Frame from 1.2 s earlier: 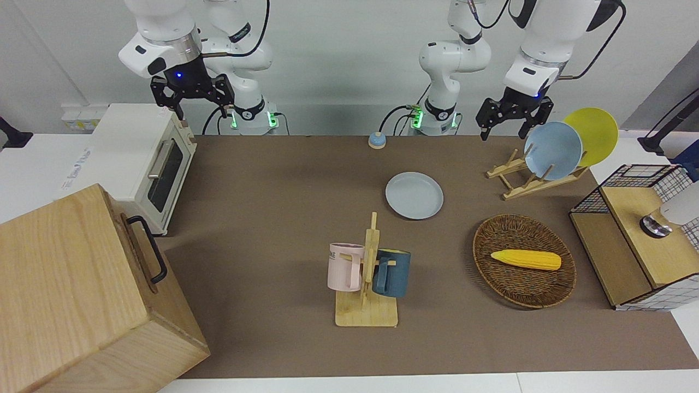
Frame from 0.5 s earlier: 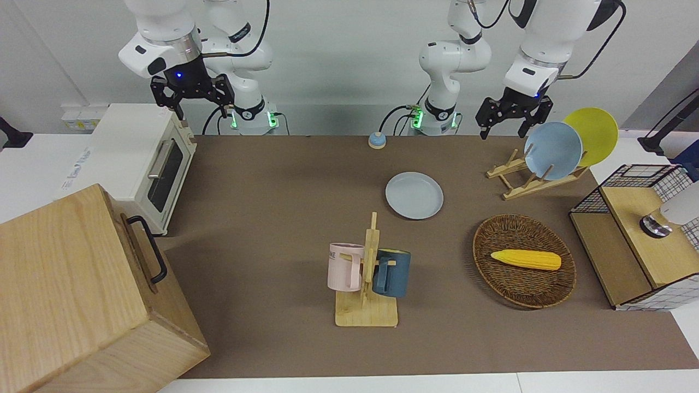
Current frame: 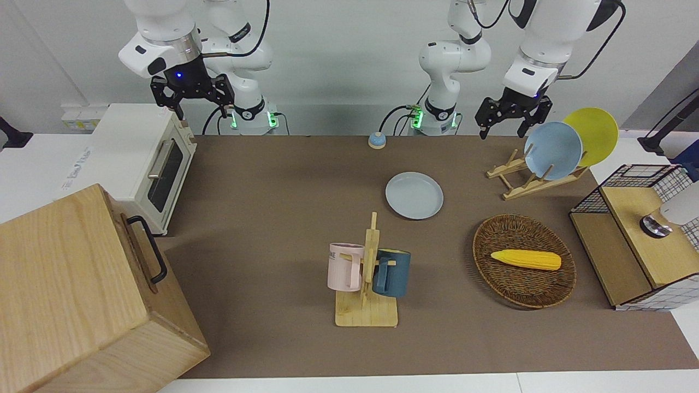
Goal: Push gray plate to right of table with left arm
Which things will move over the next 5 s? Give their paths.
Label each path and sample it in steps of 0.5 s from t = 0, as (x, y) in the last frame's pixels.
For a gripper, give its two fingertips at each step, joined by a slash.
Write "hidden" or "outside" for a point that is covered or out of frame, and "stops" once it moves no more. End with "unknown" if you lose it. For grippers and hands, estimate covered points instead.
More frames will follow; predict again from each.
gray plate: (414, 195) (414, 195) (414, 195) (414, 195) (414, 195) (414, 195) (414, 195) (413, 195) (408, 195) (387, 194) (359, 192)
robot's left gripper: (484, 136)/(519, 135) (478, 143)/(511, 141) (468, 169)/(499, 168) (458, 183)/(487, 182) (443, 193)/(469, 192) (434, 192)/(457, 193) (434, 192)/(451, 192) (438, 192)/(443, 192) (437, 192)/(438, 192) (416, 190)/(417, 190) (386, 187)/(387, 187)

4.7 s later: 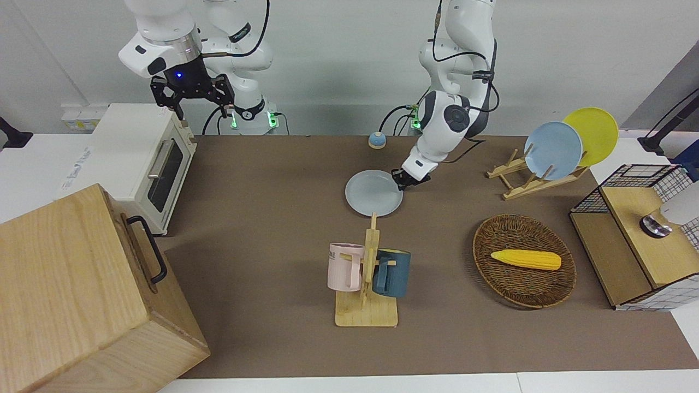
gray plate: (374, 193) (347, 191) (325, 191) (306, 193) stops
robot's left gripper: (400, 188)/(401, 189) (373, 186)/(374, 186) (350, 187)/(350, 187) (333, 188)/(333, 188) (322, 187)/(333, 187) (314, 183)/(339, 185) (343, 180)/(370, 183) (405, 187)/(435, 188) (438, 177)/(470, 177) (468, 149)/(503, 149) (475, 133)/(511, 132)

